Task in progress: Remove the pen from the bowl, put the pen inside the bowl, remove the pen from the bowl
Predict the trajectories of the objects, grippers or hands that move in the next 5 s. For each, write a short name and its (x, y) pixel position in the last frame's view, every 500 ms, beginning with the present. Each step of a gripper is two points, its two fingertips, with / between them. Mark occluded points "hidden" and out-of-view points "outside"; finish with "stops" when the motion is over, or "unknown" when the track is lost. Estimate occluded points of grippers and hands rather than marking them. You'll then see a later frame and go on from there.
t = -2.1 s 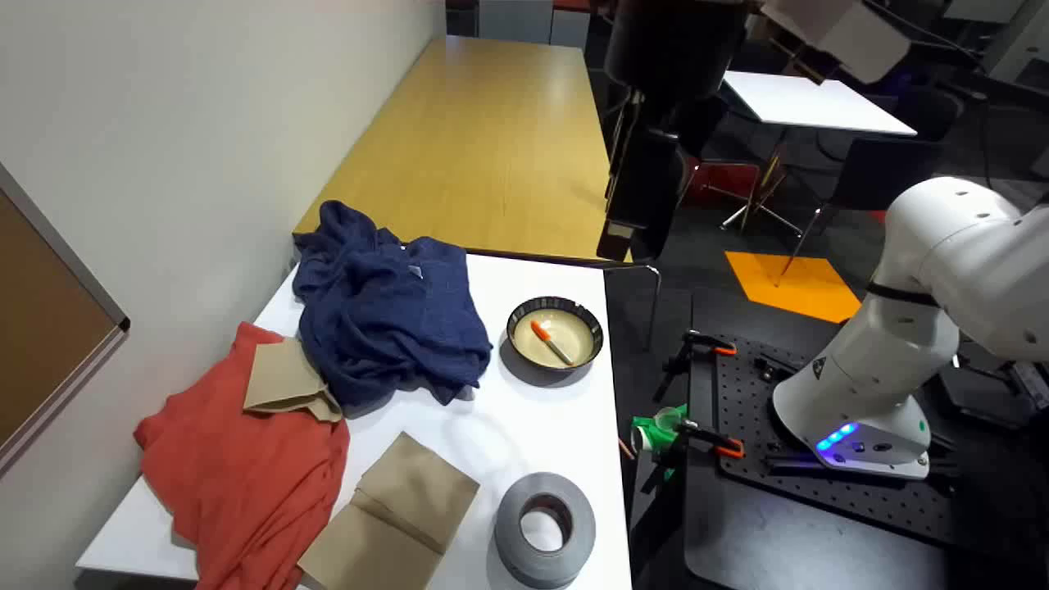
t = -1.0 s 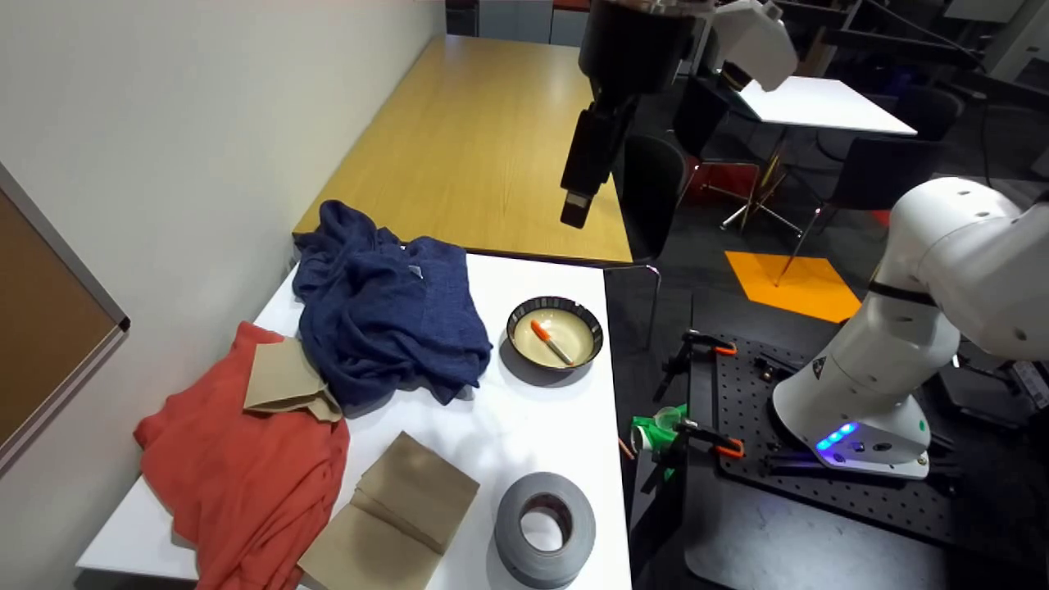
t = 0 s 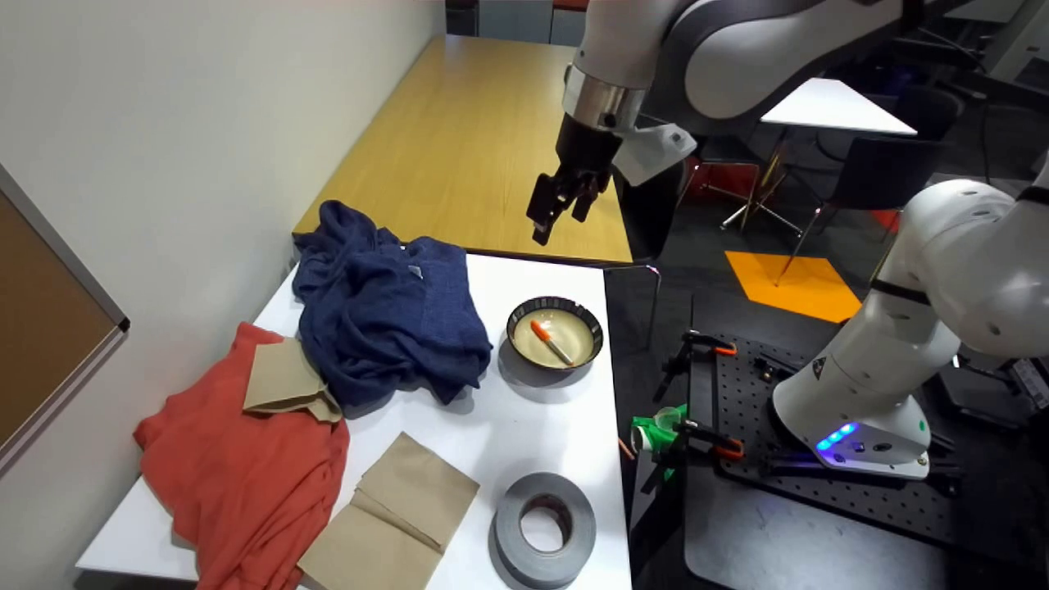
orange-capped pen: (551, 343) (551, 343) (551, 343) (551, 343) (551, 343) (551, 343) (551, 343) (551, 343) (551, 343) (549, 337) (540, 316)
gripper: (574, 219)/(540, 240) (582, 243)/(548, 263) (582, 245)/(548, 265) (582, 259)/(548, 279) (582, 285)/(549, 304) (579, 306)/(548, 326) (574, 319)/(542, 339) (571, 330)/(539, 349) (562, 339)/(547, 348) (557, 339)/(553, 342) (542, 311)/(538, 314)

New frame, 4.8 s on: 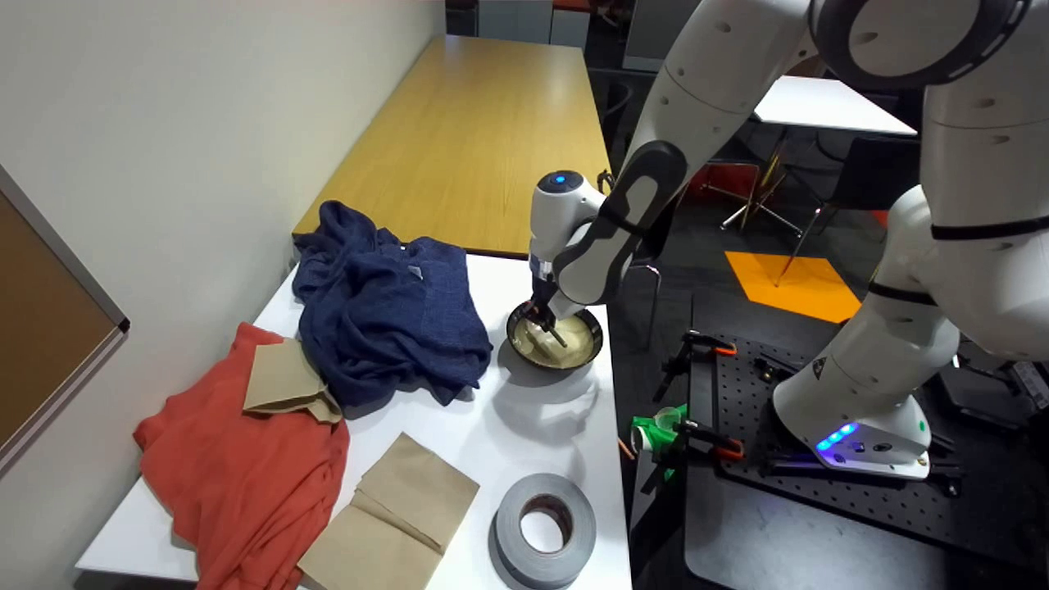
orange-capped pen: (546, 326) (530, 302) (516, 333) (517, 373) (510, 393) (500, 412) stops
gripper: (550, 324)/(545, 327) (534, 301)/(529, 304) (520, 331)/(517, 336) (522, 371)/(521, 377) (513, 391)/(512, 397) (508, 386)/(506, 407) (507, 371)/(502, 414) (506, 371)/(501, 414) (506, 379)/(500, 422) (509, 385)/(504, 426) (507, 401)/(504, 431)

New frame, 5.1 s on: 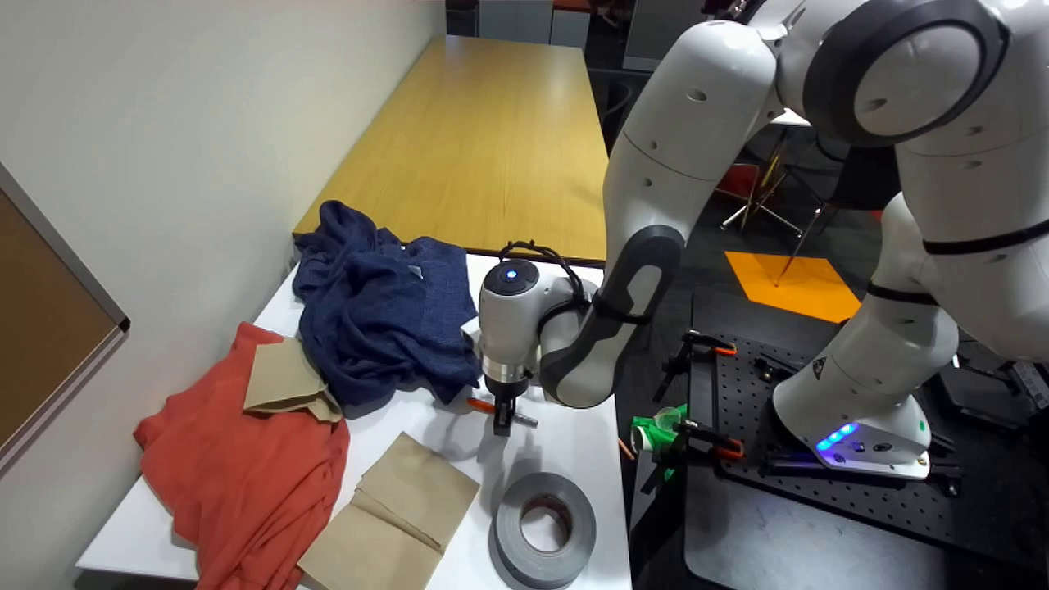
orange-capped pen: (502, 413) (498, 419) (493, 381) (501, 338) (518, 310) (543, 325) (557, 343) stops
gripper: (507, 403)/(504, 431) (505, 417)/(504, 423) (496, 388)/(494, 393) (505, 335)/(502, 340) (525, 306)/(521, 310) (538, 304)/(525, 313) (549, 297)/(518, 319) (558, 296)/(526, 320) (566, 302)/(537, 327) (575, 312)/(549, 336) (575, 318)/(549, 342)

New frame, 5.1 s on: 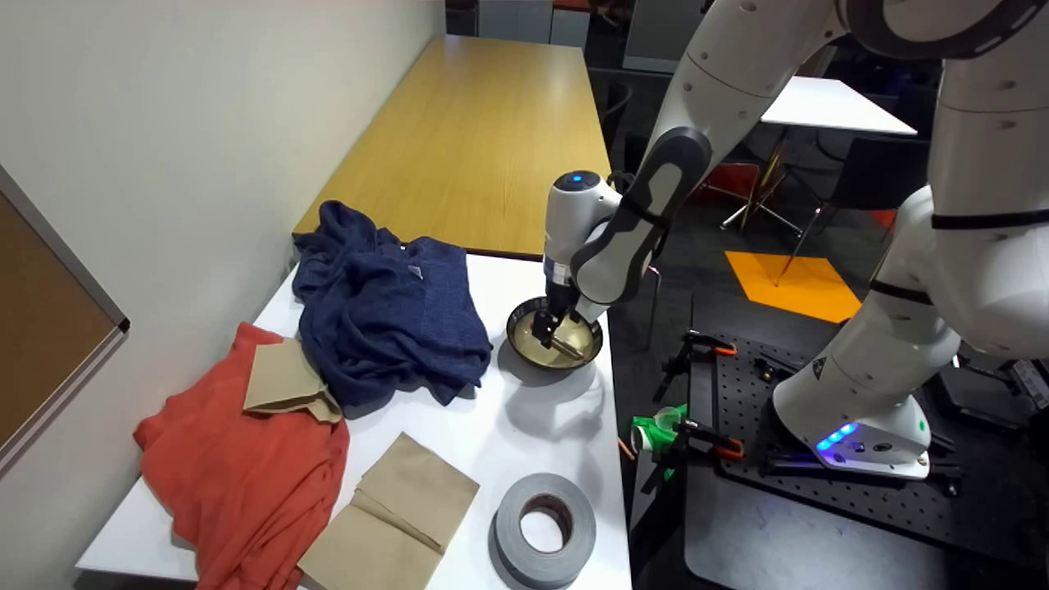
orange-capped pen: (557, 343) (557, 343) (557, 343) (550, 338) (542, 326) (530, 336) (516, 377) (507, 398) (502, 413) (497, 427) (497, 429)
gripper: (573, 320)/(547, 343) (567, 324)/(542, 348) (558, 336)/(544, 349) (548, 337)/(544, 340) (541, 323)/(537, 327) (528, 331)/(525, 336) (513, 373)/(512, 380) (502, 399)/(503, 406) (497, 408)/(499, 415) (489, 396)/(499, 428) (486, 388)/(502, 433)

